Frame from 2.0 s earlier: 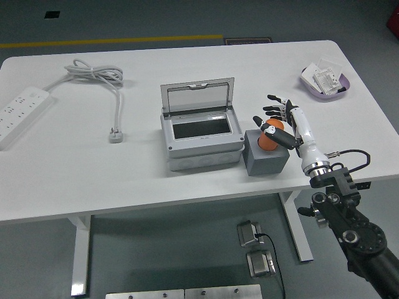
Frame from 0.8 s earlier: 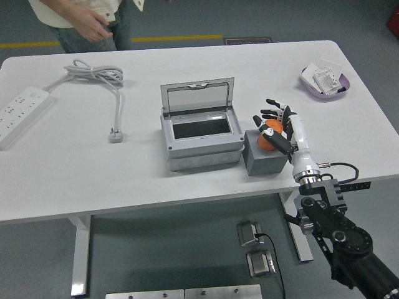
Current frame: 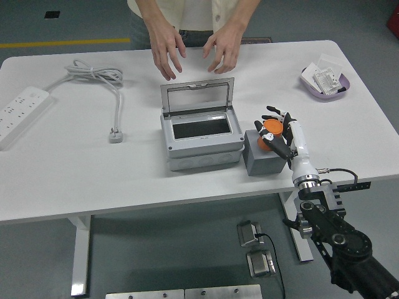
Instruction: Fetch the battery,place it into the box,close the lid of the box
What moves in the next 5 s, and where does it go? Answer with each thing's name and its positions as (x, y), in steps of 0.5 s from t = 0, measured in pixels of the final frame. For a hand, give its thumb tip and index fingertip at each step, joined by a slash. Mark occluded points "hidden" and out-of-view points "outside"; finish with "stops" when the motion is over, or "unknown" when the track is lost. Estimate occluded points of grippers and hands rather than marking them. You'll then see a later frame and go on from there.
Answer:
orange cylindrical battery: (270, 135) (270, 135) (270, 135) (271, 134) (273, 128) (277, 109) (246, 95) (201, 99) (185, 110) (193, 115) (199, 118)
white and black robot hand: (256, 122)/(267, 107) (260, 126)/(263, 112) (261, 125)/(264, 112) (263, 123)/(264, 112) (265, 118)/(263, 108) (269, 100)/(266, 90) (231, 89)/(226, 78) (184, 105)/(177, 94) (170, 120)/(161, 108) (176, 124)/(168, 112) (182, 126)/(175, 116)
human hand on the left: (185, 57)/(181, 72) (177, 84)/(181, 105) stops
human hand on the right: (204, 57)/(209, 70) (190, 83)/(199, 103) (189, 81)/(199, 105) (191, 78)/(199, 105) (192, 76)/(199, 105) stops

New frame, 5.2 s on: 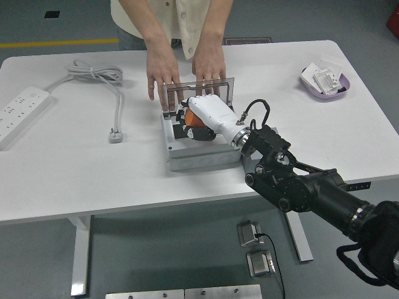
orange cylindrical battery: (201, 119) (203, 120) (205, 129) (204, 131) (208, 130) (210, 128) (213, 130) stops
white and black robot hand: (184, 127)/(177, 117) (185, 128)/(179, 115) (182, 133)/(178, 110) (182, 135)/(179, 110) (187, 134)/(184, 110) (190, 132)/(187, 110) (188, 125)/(188, 102) (189, 109)/(194, 86) (201, 91)/(210, 69) (208, 83)/(219, 63) (204, 86)/(215, 67)
human hand on the left: (177, 85)/(181, 107) (177, 85)/(181, 107) (170, 84)/(175, 103) (156, 97)/(163, 105) (207, 164)/(219, 162) (210, 159)/(221, 161) (147, 121)/(158, 129) (137, 68)/(142, 81) (180, 66)/(180, 86) (184, 82)/(186, 103) (183, 85)/(186, 105)

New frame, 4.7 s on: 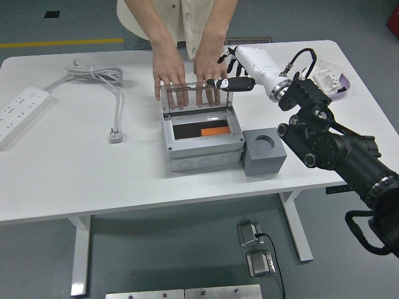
transparent hinged box lid: (198, 97) (198, 97) (198, 97) (198, 97) (198, 97) (198, 97) (198, 97) (198, 97) (198, 99) (199, 102) (199, 106)
white and black robot hand: (208, 82)/(219, 62) (201, 89)/(213, 70) (201, 86)/(213, 67) (204, 82)/(216, 63) (204, 79)/(218, 60) (204, 84)/(217, 65) (203, 85)/(216, 67) (201, 94)/(213, 75) (203, 102)/(215, 81) (203, 111)/(214, 89) (198, 120)/(208, 96)

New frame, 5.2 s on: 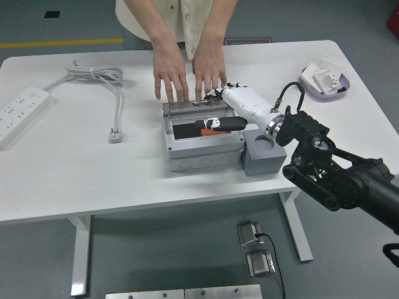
transparent hinged box lid: (199, 107) (199, 110) (199, 111) (199, 113) (199, 112) (200, 114) (201, 124) stops
white and black robot hand: (195, 123)/(204, 98) (188, 130)/(196, 104) (182, 134)/(190, 108) (178, 135)/(186, 108) (183, 136)/(190, 109) (188, 138)/(196, 111) (225, 104)/(238, 76) (269, 52)/(289, 16) (288, 38)/(306, 8) (286, 58)/(286, 46) (288, 61)/(276, 61)
human hand on the left: (183, 85)/(186, 105) (183, 85)/(186, 105) (183, 85)/(186, 105) (183, 85)/(186, 105) (183, 85)/(186, 105) (183, 83)/(188, 103) (122, 22)/(124, 32) (37, 38)/(32, 41) outside outside outside

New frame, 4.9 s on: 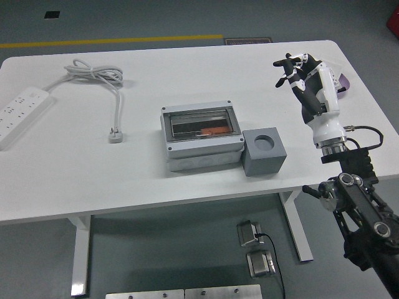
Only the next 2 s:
white and black robot hand: (286, 61)/(274, 64) (297, 59)/(281, 49) (322, 53)/(298, 46) (326, 50)/(307, 47) (325, 49)/(312, 50)

